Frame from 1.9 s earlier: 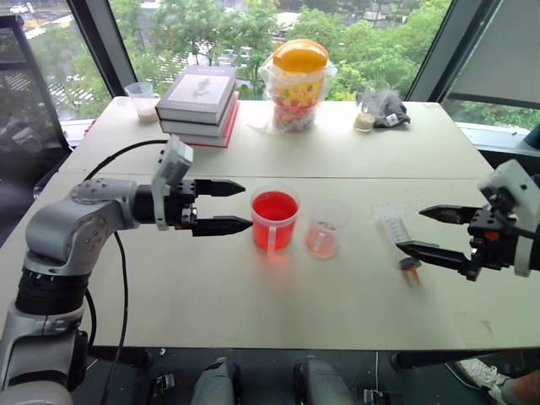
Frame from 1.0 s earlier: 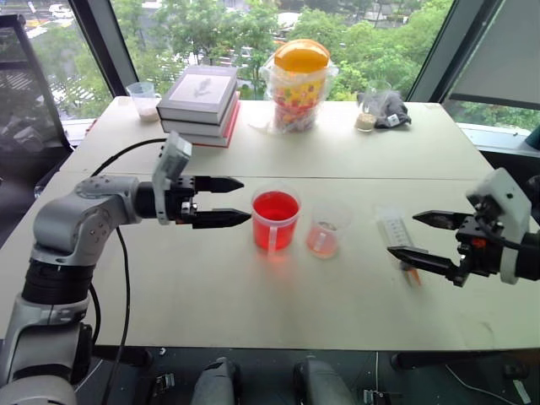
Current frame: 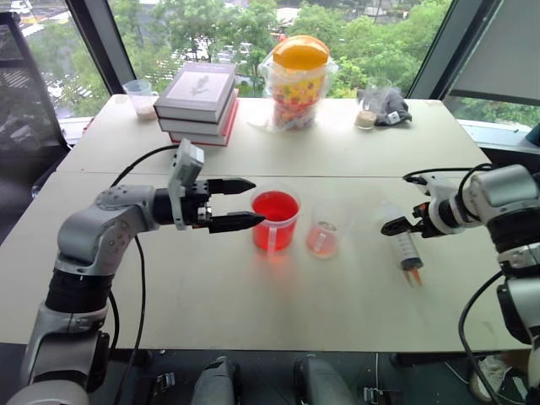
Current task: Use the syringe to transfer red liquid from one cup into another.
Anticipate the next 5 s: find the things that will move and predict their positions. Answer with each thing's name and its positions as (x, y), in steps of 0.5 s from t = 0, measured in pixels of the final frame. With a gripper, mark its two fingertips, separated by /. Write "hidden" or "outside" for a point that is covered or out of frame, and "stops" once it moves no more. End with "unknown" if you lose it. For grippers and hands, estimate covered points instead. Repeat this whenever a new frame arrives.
clear plastic syringe: (402, 240) (407, 230) (389, 181) (310, 143) (283, 167) (279, 178) (281, 178) (283, 176) (285, 174) (285, 171) (282, 168)
left gripper: (256, 186)/(266, 218) (256, 180)/(266, 212) (252, 164)/(263, 195) (247, 145)/(257, 174) (251, 133)/(260, 164) (262, 119)/(274, 148) (274, 115)/(282, 140) (282, 119)/(288, 134) (290, 124)/(293, 129) (291, 121)/(293, 124) (282, 105)/(288, 118)
right gripper: (405, 225)/(381, 231) (403, 214)/(384, 220) (384, 166)/(368, 171) (318, 127)/(292, 133) (292, 150)/(265, 159) (287, 160)/(261, 172) (287, 162)/(262, 173) (289, 162)/(264, 172) (291, 161)/(267, 171) (291, 162)/(267, 173) (288, 159)/(264, 170)

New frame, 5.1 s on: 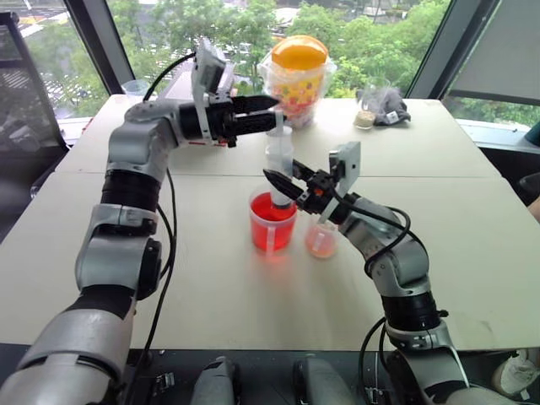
clear plastic syringe: (281, 167) (298, 136) (322, 97) (347, 154) (343, 161) (344, 161) (339, 168) (340, 171) (340, 174) (345, 172) (361, 167)
left gripper: (280, 101)/(287, 117) (263, 104)/(276, 130) (251, 117)/(266, 144) (296, 96)/(309, 127) (337, 98)/(343, 133) (355, 116)/(360, 154) (360, 127)/(363, 131) (360, 131)/(363, 135) (355, 134)/(357, 141) (335, 125)/(340, 144) (281, 111)/(291, 140)
right gripper: (287, 158)/(263, 170) (307, 126)/(278, 136) (334, 84)/(300, 93) (358, 142)/(327, 149) (353, 154)/(324, 161) (353, 155)/(324, 163) (349, 159)/(320, 166) (350, 158)/(321, 167) (351, 159)/(322, 167) (356, 157)/(327, 164) (369, 151)/(342, 158)

